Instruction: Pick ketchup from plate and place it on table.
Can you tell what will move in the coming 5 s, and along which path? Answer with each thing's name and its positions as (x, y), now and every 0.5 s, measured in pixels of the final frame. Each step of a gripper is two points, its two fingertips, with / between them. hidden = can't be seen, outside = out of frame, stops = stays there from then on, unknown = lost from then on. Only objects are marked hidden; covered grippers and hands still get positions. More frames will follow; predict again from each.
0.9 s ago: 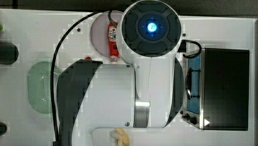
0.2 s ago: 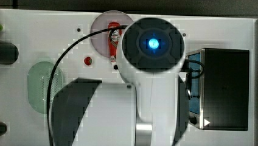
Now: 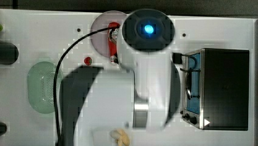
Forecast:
red ketchup bottle: (114, 41) (114, 41) hidden hidden hidden (112, 39) (113, 37) hidden hidden hidden (143, 82)
gripper: (145, 83)/(125, 65) (133, 70)/(115, 59) (126, 57)/(107, 51) (125, 50)/(108, 46) (124, 46)/(108, 44) (123, 44)/(108, 43) (121, 41)/(110, 41) (123, 40)/(111, 39) (129, 34)/(114, 31) (145, 60)/(131, 55) (145, 87)/(134, 82)

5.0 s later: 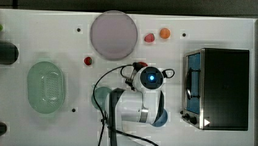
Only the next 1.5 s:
gripper: (145, 89)/(133, 84) (142, 95)/(130, 91) (145, 90)/(129, 84) (148, 70)/(131, 56)

